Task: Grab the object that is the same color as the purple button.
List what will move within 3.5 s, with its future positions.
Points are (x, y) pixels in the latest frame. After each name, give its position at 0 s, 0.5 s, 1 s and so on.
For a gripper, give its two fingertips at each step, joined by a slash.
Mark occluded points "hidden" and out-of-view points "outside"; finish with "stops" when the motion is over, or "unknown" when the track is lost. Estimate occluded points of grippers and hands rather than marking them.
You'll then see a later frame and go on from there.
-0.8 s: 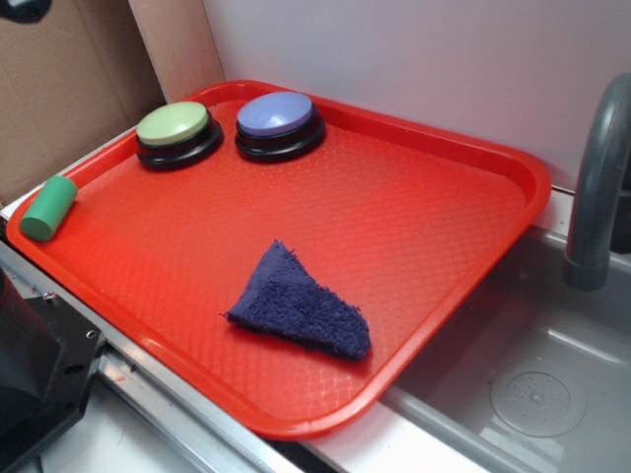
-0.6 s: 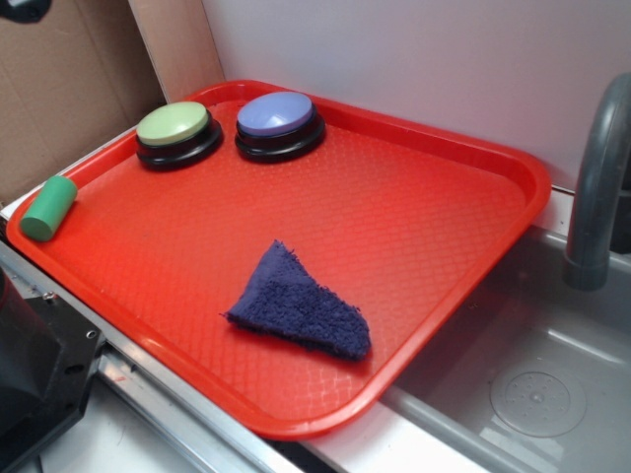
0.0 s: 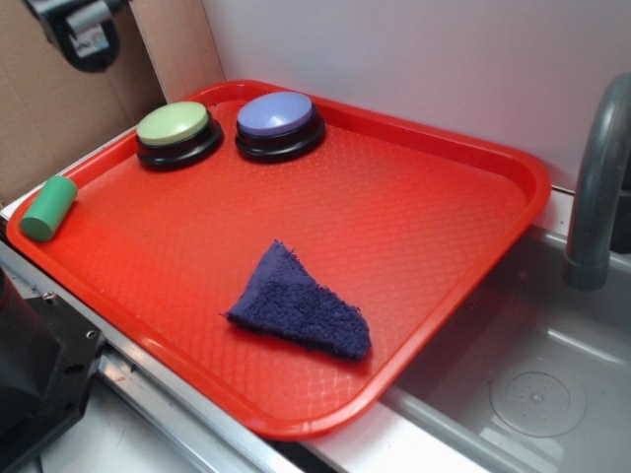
dark purple cloth: (298, 307) (298, 307) (298, 307) (298, 307) (298, 307) (285, 289) (264, 259) (246, 235)
robot's right gripper: (77, 33)/(109, 65) (225, 97)/(210, 154) (344, 192)/(289, 255) (380, 272)/(315, 331) (368, 310)/(310, 371) (365, 321)/(326, 365) (339, 311)/(320, 340) (287, 217)/(287, 241)

